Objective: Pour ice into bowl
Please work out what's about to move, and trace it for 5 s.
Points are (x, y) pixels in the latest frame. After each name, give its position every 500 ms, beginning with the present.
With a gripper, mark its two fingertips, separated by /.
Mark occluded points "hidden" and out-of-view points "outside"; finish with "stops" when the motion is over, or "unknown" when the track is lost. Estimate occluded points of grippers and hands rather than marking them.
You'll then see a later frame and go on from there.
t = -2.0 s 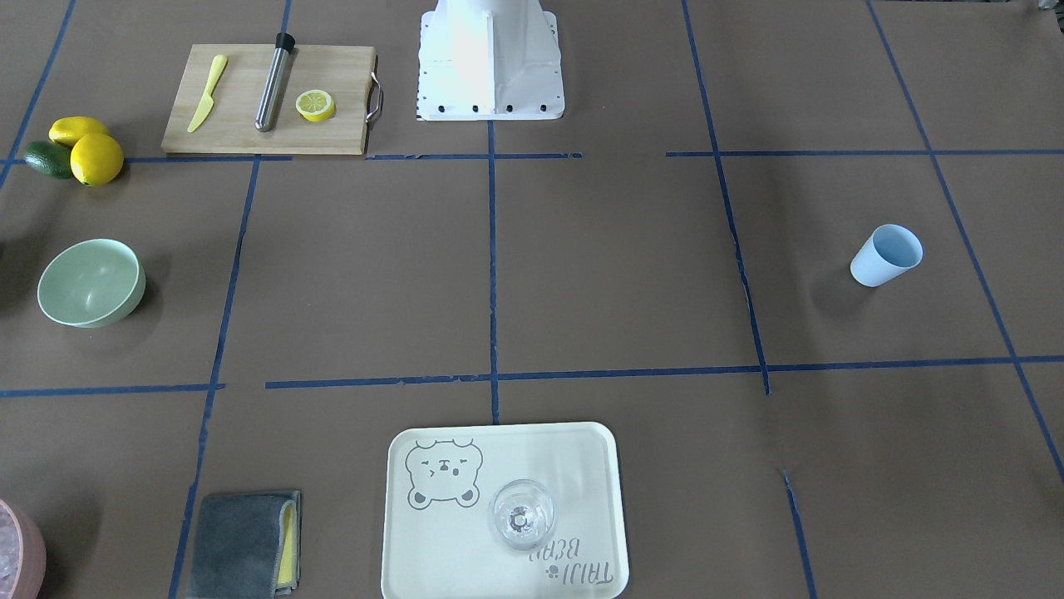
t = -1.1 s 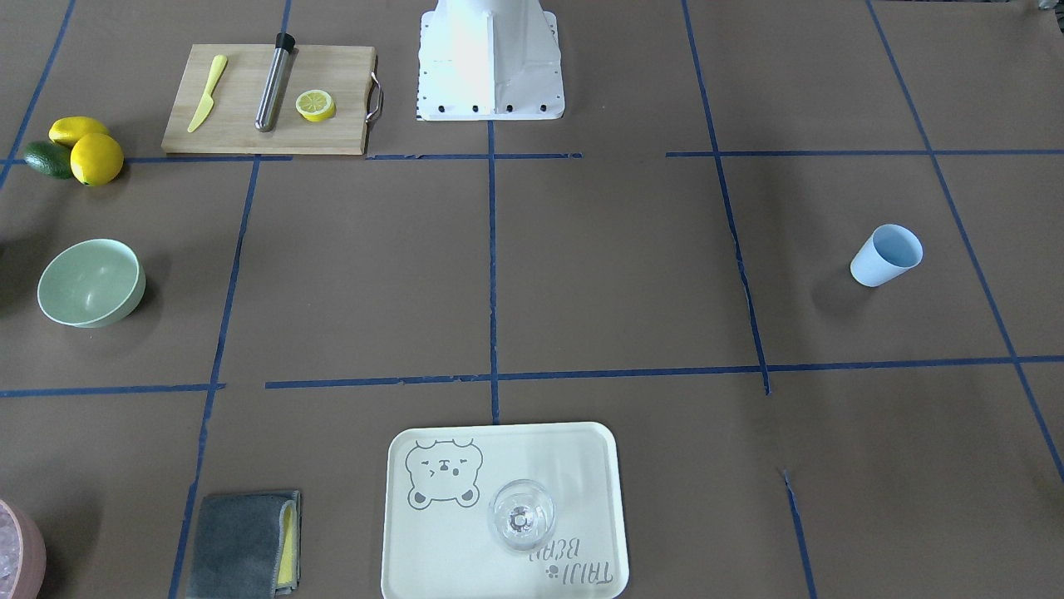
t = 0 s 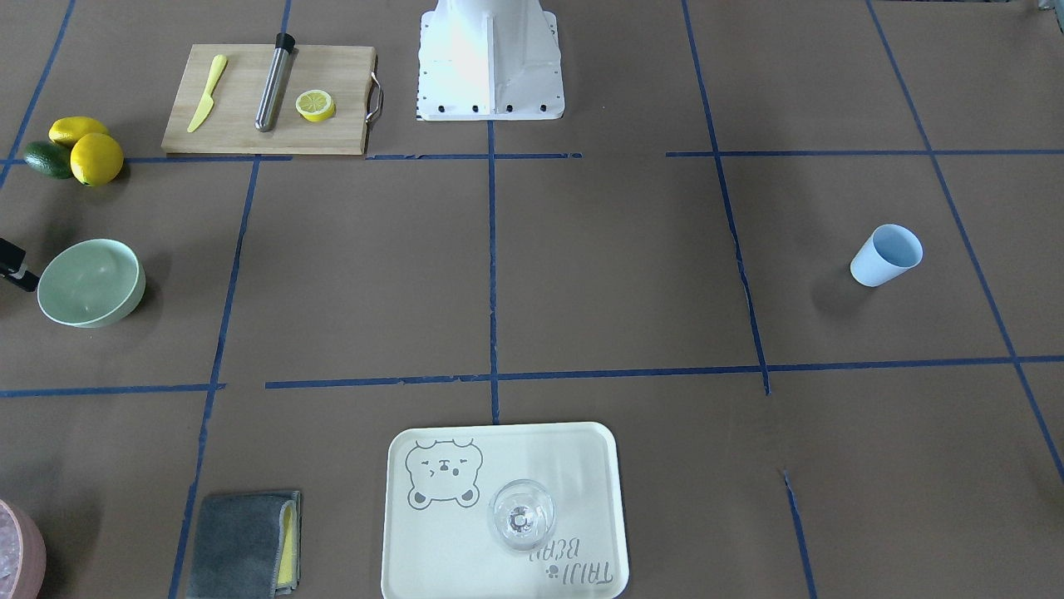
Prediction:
green bowl: (91, 283) (97, 278) (102, 274) (116, 268) (183, 261) (251, 253) (334, 241) (430, 225) (462, 217) (483, 211) (514, 215)
robot's left gripper: outside outside outside outside/(1055, 202) (1049, 188)/(983, 179) (965, 196)/(909, 192) (939, 203)/(887, 202) (923, 216)/(874, 218) (921, 246)/(872, 251) (910, 260)/(862, 265) (895, 273)/(850, 277)
robot's right gripper: (89, 291)/(35, 300) (115, 282)/(62, 290) (117, 287)/(86, 292) (116, 286)/(114, 287) (152, 268)/(149, 268) (234, 267)/(232, 267) (354, 250)/(351, 250) (433, 227)/(430, 227) (453, 219)/(450, 219) (459, 215)/(456, 215) (477, 217)/(474, 216)

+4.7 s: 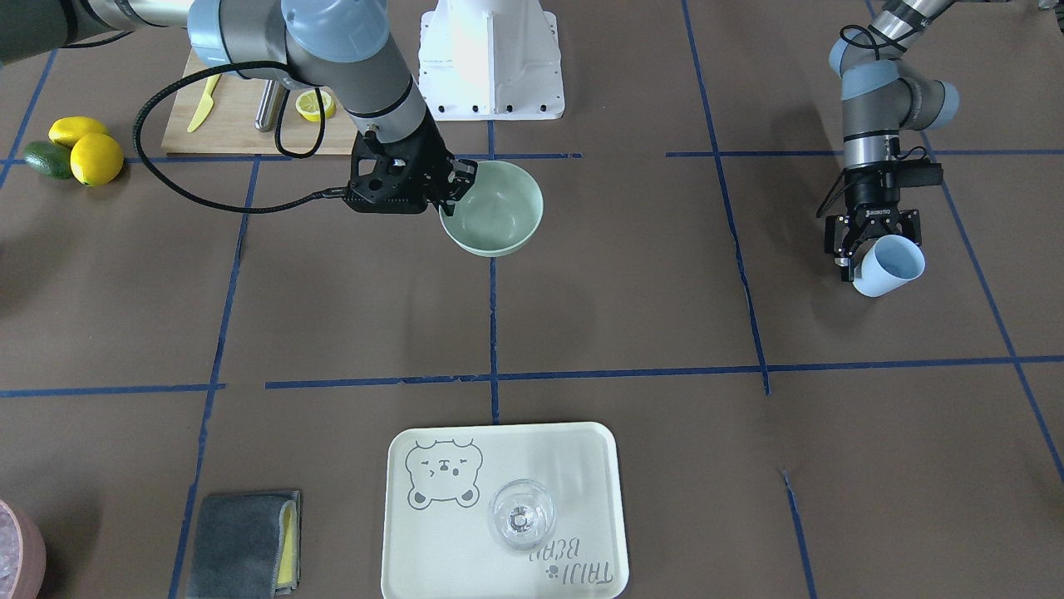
green bowl: (492, 208) (530, 221) (567, 234) (603, 249) (615, 257) stops
light blue cup: (888, 266) (893, 269) (896, 270) (895, 265) (877, 260) (828, 257) (765, 249) (723, 231) (717, 229) stops
robot's left gripper: (903, 267)/(855, 272) (896, 274)/(853, 279) (909, 280)/(871, 284) (911, 279)/(869, 281) (885, 275)/(841, 273) (870, 277)/(822, 275) (798, 268)/(751, 273) (756, 247)/(716, 256) (751, 238)/(724, 252) (730, 238)/(718, 250) (725, 239)/(724, 251)
robot's right gripper: (463, 213)/(461, 213) (488, 218)/(485, 218) (533, 234)/(530, 234) (572, 250)/(570, 250) (596, 255)/(583, 256) (609, 268)/(554, 271) (522, 276)/(466, 280) (476, 277)/(421, 284) stops

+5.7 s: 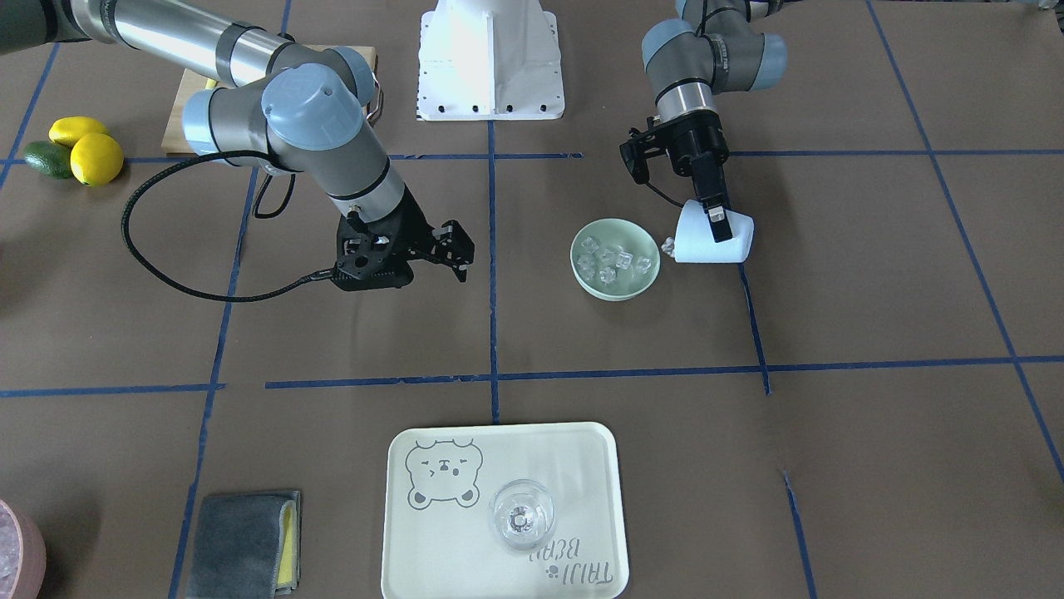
light blue cup: (711, 235) (708, 229) (705, 224) (707, 219) (744, 216) (780, 213) (814, 214) (842, 225) (859, 236) (867, 248) (873, 256)
robot's left gripper: (728, 241)/(732, 253) (727, 241)/(734, 252) (726, 229)/(729, 243) (723, 229)/(713, 242) (755, 234)/(733, 242) (801, 230)/(765, 235) (840, 228)/(795, 233) (863, 235)/(816, 242) (880, 246)/(834, 256) (882, 256)/(837, 267) (887, 269)/(847, 277)
robot's right gripper: (479, 277)/(423, 283) (479, 276)/(424, 283) (482, 275)/(426, 282) (485, 274)/(429, 281) (488, 273)/(433, 280) (496, 272)/(441, 279) (507, 266)/(451, 273) (543, 264)/(488, 270) (591, 257)/(536, 262) (611, 252)/(559, 256) (596, 257)/(580, 258)

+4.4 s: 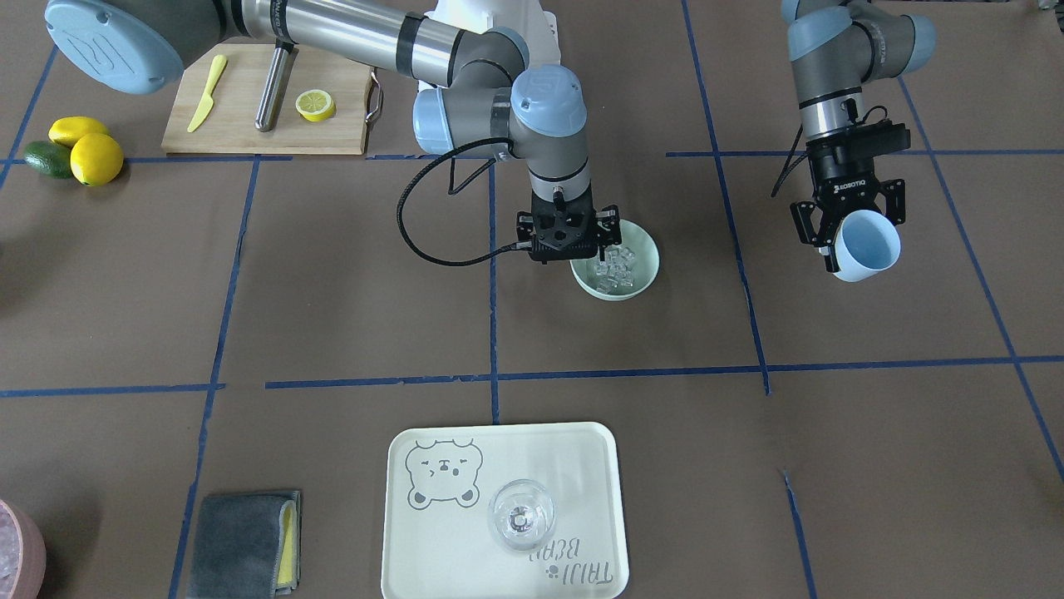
green bowl: (615, 260) (618, 260) (603, 260) (544, 263) (480, 265) (402, 266) (337, 259) (274, 251) (211, 243) (170, 248) (130, 252)
ice cubes: (612, 268) (615, 268) (601, 269) (547, 271) (487, 273) (413, 274) (351, 267) (291, 257) (231, 248) (190, 251) (148, 255)
robot's left gripper: (881, 255)/(837, 266) (885, 267)/(845, 276) (894, 274)/(855, 280) (909, 274)/(871, 282) (889, 270)/(853, 278) (889, 265)/(851, 273) (907, 245)/(855, 255) (918, 220)/(861, 228) (950, 218)/(884, 226) (973, 225)/(901, 229) (988, 230)/(914, 233)
robot's right gripper: (611, 252)/(558, 257) (599, 256)/(575, 258) (595, 262)/(593, 263) (565, 263)/(562, 263) (463, 273)/(460, 274) (387, 278)/(384, 279) (353, 278)/(350, 279) (303, 274)/(300, 274) (202, 263)/(199, 264) (130, 266)/(127, 267) (104, 275)/(85, 279)

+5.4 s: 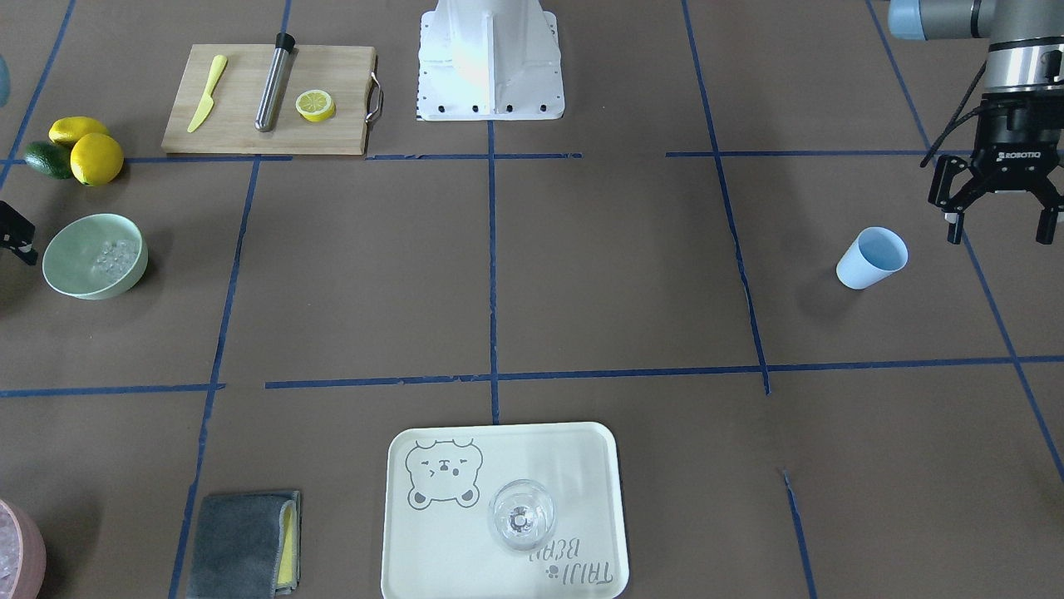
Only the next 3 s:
robot's left gripper: (1037, 239)/(955, 240) outside/(1051, 249) outside outside outside outside outside
robot's right gripper: (76, 272)/(20, 282) outside outside outside outside stops

